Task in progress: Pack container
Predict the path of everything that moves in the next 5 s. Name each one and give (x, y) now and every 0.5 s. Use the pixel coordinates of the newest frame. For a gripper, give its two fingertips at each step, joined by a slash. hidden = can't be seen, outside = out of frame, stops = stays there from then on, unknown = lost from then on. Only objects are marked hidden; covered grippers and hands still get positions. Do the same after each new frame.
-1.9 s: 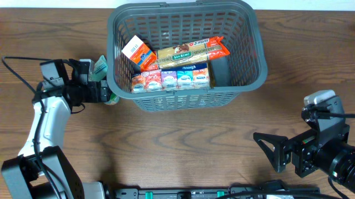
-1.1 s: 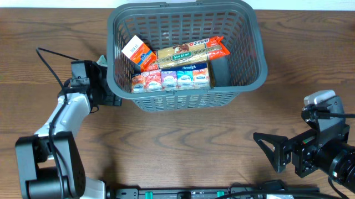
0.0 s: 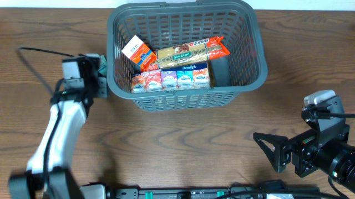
small jar with green lid: hidden (70, 51) (147, 53) (195, 60) (220, 71) (227, 80) stops
left gripper: (109, 78)/(108, 95) (66, 53)/(88, 56) (141, 45)/(157, 58) (192, 50)/(202, 66) (210, 57)/(219, 73) (159, 46)/(165, 63) (80, 38)/(83, 54) (75, 44)/(78, 60) (86, 54)/(88, 68) (96, 63)/(98, 74) (97, 68)/(98, 75)

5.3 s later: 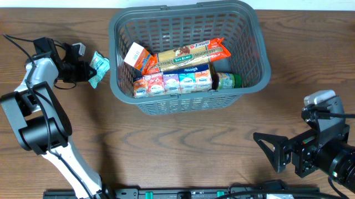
teal wipes packet: (98, 69) (109, 31) (133, 19) (177, 48) (163, 63) stops
left gripper: (96, 70)/(96, 74) (97, 31)/(102, 37) (116, 17)/(124, 24) (163, 38)/(171, 47) (114, 28)/(143, 48) (85, 22)/(134, 53) (57, 102)/(106, 113) (73, 128)/(119, 125) (82, 128)/(124, 124) stops

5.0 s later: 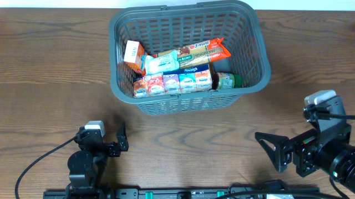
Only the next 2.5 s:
right gripper: (256, 134)/(306, 111) (259, 140)/(309, 117) (240, 130)/(283, 109) (225, 134)/(260, 116) (219, 137)/(251, 116) (219, 137)/(251, 116)

